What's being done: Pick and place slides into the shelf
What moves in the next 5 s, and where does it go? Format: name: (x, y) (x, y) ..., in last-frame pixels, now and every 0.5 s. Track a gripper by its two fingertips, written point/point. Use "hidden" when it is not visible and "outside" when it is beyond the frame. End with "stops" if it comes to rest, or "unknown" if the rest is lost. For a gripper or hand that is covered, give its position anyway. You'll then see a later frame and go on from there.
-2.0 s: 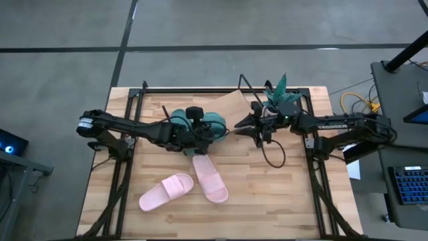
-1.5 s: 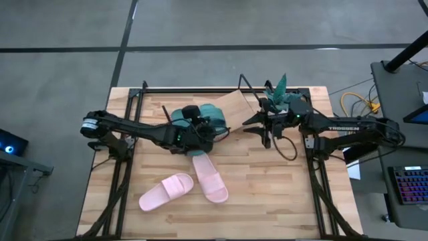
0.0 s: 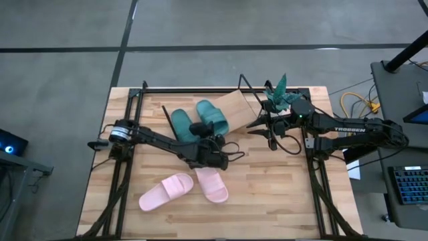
robot's left gripper: (212, 122)/(212, 122) (209, 128)/(209, 128) (209, 131)/(211, 134) (210, 130)/(213, 139) (209, 136)/(212, 146) (186, 150)/(189, 160) (174, 183)/(171, 193) (168, 193)/(167, 199) (168, 191)/(166, 197) (169, 185)/(168, 191) (172, 183)/(170, 189)
robot's right gripper: (247, 132)/(246, 128) (247, 133)/(246, 129) (247, 133)/(246, 129) (247, 133)/(246, 129) (247, 134)/(247, 130) (250, 153)/(249, 149) (251, 162)/(250, 159) stops

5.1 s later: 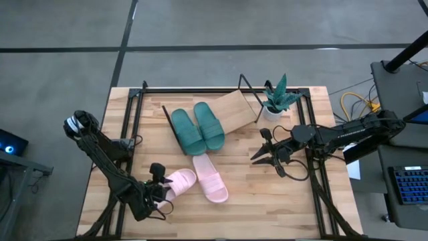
pink slide: (171, 189) (172, 190) (174, 193) (189, 174) (211, 122) (228, 105) (230, 104) (230, 105) (229, 107) (230, 111) (231, 115)
robot's left gripper: (172, 184)/(171, 190) (174, 181)/(173, 187) (176, 186)/(176, 186) (184, 165)/(184, 165) (205, 106)/(205, 106) (221, 91)/(221, 91) (226, 94)/(226, 94) (226, 96)/(226, 96) (223, 99)/(223, 99) (226, 101)/(226, 101) (229, 102)/(233, 108)
robot's right gripper: (252, 163)/(250, 160) (252, 163)/(250, 160) (252, 163)/(250, 160) (252, 163)/(251, 160) (253, 149)/(252, 146) (266, 144)/(266, 141) (270, 144)/(270, 141) stops

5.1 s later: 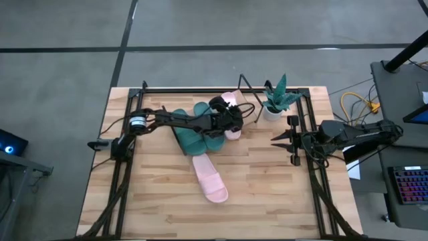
robot's left gripper: (229, 102)/(234, 108) (229, 110)/(230, 116) (227, 107)/(228, 113) (225, 104)/(226, 110) (224, 104)/(224, 110) (225, 103)/(225, 109) (225, 103)/(226, 109) (226, 106)/(226, 107) (225, 104)/(225, 104) (223, 101)/(223, 101) (220, 104)/(220, 104)

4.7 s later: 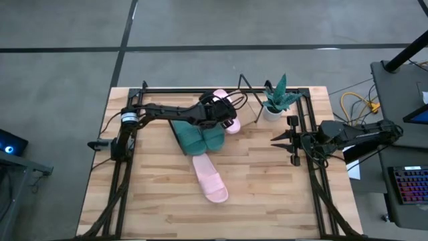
robot's left gripper: (222, 102)/(222, 102) (220, 105)/(220, 105) (223, 106)/(226, 112) (227, 118)/(229, 127) (218, 165)/(218, 176) (203, 177)/(205, 188) (211, 183)/(213, 194) (215, 194)/(216, 204) (214, 189)/(215, 199) (213, 187)/(213, 196) (212, 184)/(213, 192)
robot's right gripper: (271, 145)/(270, 141) (270, 145)/(270, 142) (270, 145)/(270, 142) (270, 145)/(270, 142) (271, 147)/(270, 144) (267, 160)/(266, 157) stops

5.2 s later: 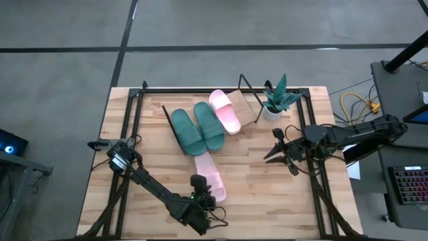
pink slide: (210, 177) (208, 180) (207, 187) (202, 189) (198, 188) (195, 190) (193, 192) stops
robot's left gripper: (211, 187)/(211, 191) (210, 193)/(210, 193) (208, 197)/(208, 197) (200, 200)/(200, 200) (195, 200)/(195, 200) (192, 205)/(192, 205) (189, 208)/(189, 210) (198, 207)/(198, 217) (198, 209)/(198, 214) (193, 204)/(193, 209) (193, 187)/(195, 198)
robot's right gripper: (265, 162)/(264, 159) (266, 162)/(264, 160) (270, 169)/(269, 166) (271, 177)/(269, 175) (255, 188)/(249, 183) (240, 191)/(232, 184) (243, 192)/(235, 185) stops

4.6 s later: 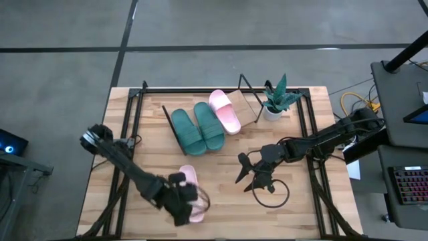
pink slide: (191, 194) (191, 194) (191, 194) (191, 194) (192, 192) (205, 181) (215, 165) (219, 150) (225, 145) (228, 142) (232, 141)
robot's left gripper: (192, 200)/(192, 205) (192, 186)/(193, 196) (191, 189)/(192, 197) (193, 195)/(193, 202) (191, 200)/(191, 200) (205, 200)/(205, 200) (216, 171)/(216, 171) (222, 157)/(222, 157) (231, 155)/(231, 155) (234, 151)/(234, 151) (237, 149)/(237, 149)
robot's right gripper: (244, 191)/(236, 184) (245, 191)/(237, 184) (245, 191)/(237, 184) (245, 191)/(237, 184) (247, 188)/(239, 180) (270, 185)/(264, 177) (265, 180)/(259, 168) (257, 166)/(256, 154) (256, 161)/(256, 148) (256, 152)/(257, 140) (256, 150)/(257, 137)

